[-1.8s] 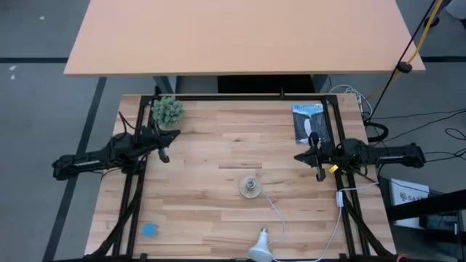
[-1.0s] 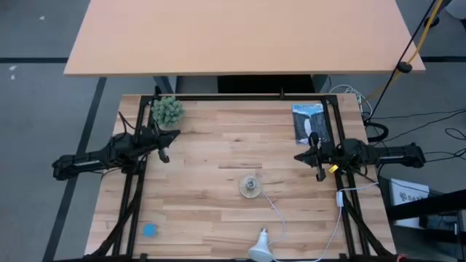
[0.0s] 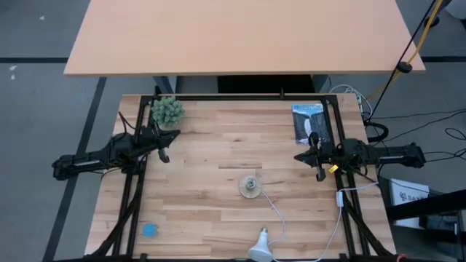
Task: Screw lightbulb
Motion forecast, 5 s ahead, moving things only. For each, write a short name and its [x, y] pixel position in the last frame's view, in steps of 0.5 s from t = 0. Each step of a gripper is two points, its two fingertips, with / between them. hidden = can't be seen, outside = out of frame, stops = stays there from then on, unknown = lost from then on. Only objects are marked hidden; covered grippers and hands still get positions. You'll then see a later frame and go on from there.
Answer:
white light bulb: [261, 247] [261, 247] [261, 247] [261, 247] [261, 247] [261, 247] [261, 247] [259, 249] [244, 238] [240, 235] [240, 234]
robot's right gripper: [294, 157]/[294, 157] [294, 157]/[294, 157] [294, 157]/[294, 157] [294, 150]/[294, 150] [291, 162]/[291, 162] [292, 180]/[292, 180] [280, 216]/[280, 216] [271, 257]/[271, 257] [247, 250]/[247, 250] [251, 251]/[251, 251] [246, 243]/[247, 237]

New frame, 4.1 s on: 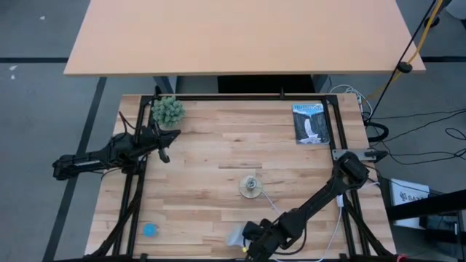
white light bulb: [240, 236] [240, 235] [240, 234] [239, 232] [238, 224] [234, 215] [225, 204] [235, 191] [258, 174] [252, 164] [251, 162]
robot's left gripper: [180, 131]/[180, 131] [181, 131]/[181, 131] [181, 132]/[181, 132] [181, 132]/[181, 132] [181, 132]/[181, 132] [181, 132]/[181, 132] [181, 132]/[181, 132] [181, 132]/[181, 132] [181, 132]/[181, 132] [180, 130]/[180, 130] [191, 146]/[191, 146]
robot's right gripper: [249, 250]/[249, 250] [250, 250]/[250, 249] [245, 244]/[247, 236] [242, 241]/[246, 232] [240, 231]/[241, 221] [241, 223]/[241, 216] [224, 208]/[226, 201] [240, 188]/[244, 181] [260, 182]/[264, 176] [248, 170]/[249, 163] [247, 171]/[247, 164]

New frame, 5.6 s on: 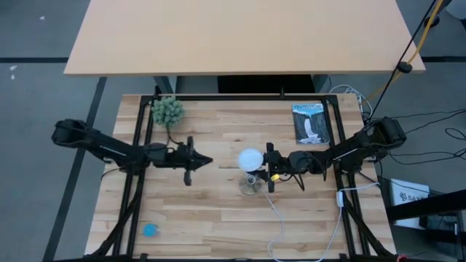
white light bulb: [250, 162] [250, 163] [250, 164] [250, 168] [250, 169] [250, 169] [249, 172] [250, 173] [252, 173] [256, 174] [256, 176]
robot's left gripper: [214, 160]/[213, 161] [233, 162]/[233, 173] [235, 163]/[235, 177] [239, 167]/[239, 181] [247, 168]/[246, 181] [247, 167]/[247, 181] [247, 168]/[246, 182] [247, 168]/[246, 182] [248, 168]/[247, 182] [249, 168]/[248, 182] [251, 170]/[250, 184]
robot's right gripper: [247, 170]/[247, 163] [247, 171]/[248, 164] [248, 175]/[248, 168] [249, 179]/[249, 171] [249, 179]/[250, 172] [249, 178]/[250, 170] [247, 180]/[248, 172] [249, 181]/[250, 174] [252, 181]/[253, 173] [258, 184]/[258, 177] [260, 186]/[260, 178]

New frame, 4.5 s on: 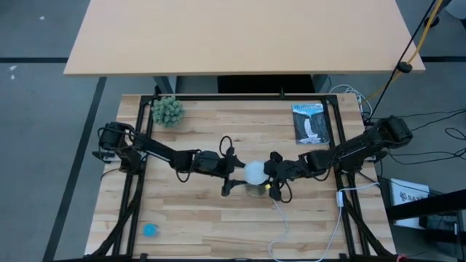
robot's left gripper: [249, 168]/[248, 182] [251, 170]/[250, 184] [250, 172]/[249, 186] [250, 172]/[249, 187] [250, 172]/[248, 186] [249, 171]/[248, 186] [243, 178]/[243, 183] [249, 191]/[249, 191] [252, 188]/[252, 188] stops
robot's right gripper: [258, 184]/[258, 177] [260, 186]/[260, 178] [264, 186]/[265, 179] [278, 183]/[278, 182] [275, 170]/[275, 170] [276, 162]/[276, 162] [271, 165]/[271, 165] [267, 170]/[267, 170] [267, 175]/[267, 175] [267, 177]/[267, 177] [261, 174]/[261, 174]

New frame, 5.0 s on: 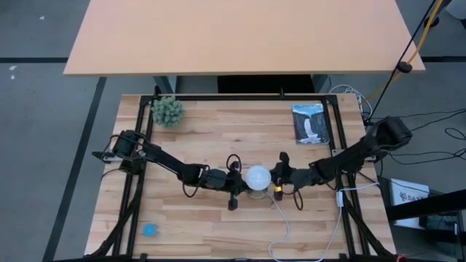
white light bulb: [258, 178] [259, 182] [261, 186] [261, 186] [260, 186] [261, 189] stops
round lamp socket base with white cord: [257, 188] [258, 190] [258, 192] [258, 193] [258, 194] stops
robot's right gripper: [261, 174]/[261, 174] [258, 177]/[258, 177] [259, 181]/[259, 181] [266, 186]/[266, 186] [264, 183]/[264, 183] [264, 189]/[264, 189] [268, 193]/[268, 193] [265, 188]/[265, 188] [265, 188]/[265, 188] [265, 190]/[265, 190] [269, 201]/[269, 201]

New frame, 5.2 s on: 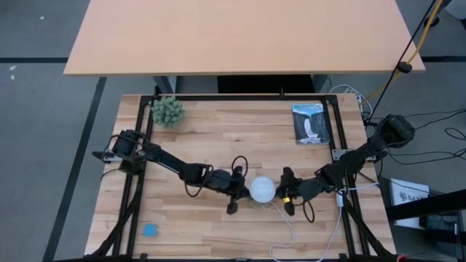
white light bulb: [262, 190] [262, 190] [262, 190] [263, 192] [264, 192] [260, 182] [255, 169] [250, 156] [250, 161] stops
round lamp socket base with white cord: [259, 197] [259, 197] [259, 197] [260, 198] [261, 198] [257, 189] [253, 177] [249, 166] stops
robot's left gripper: [254, 195]/[254, 195] [256, 189]/[256, 189] [255, 198]/[255, 198] [255, 186]/[255, 186] [250, 192]/[250, 192] [227, 177]/[227, 177] [222, 173]/[222, 173] [222, 174]/[222, 174] [221, 174]/[221, 174] [222, 170]/[222, 170] [241, 163]/[241, 163]
robot's right gripper: [269, 195]/[269, 195] [267, 195]/[267, 195] [266, 189]/[266, 189] [268, 203]/[268, 203] [276, 205]/[276, 205] [281, 215]/[281, 215] [263, 203]/[263, 203] [248, 177]/[248, 177] [257, 188]/[257, 188] [278, 181]/[278, 181] [264, 179]/[264, 179]

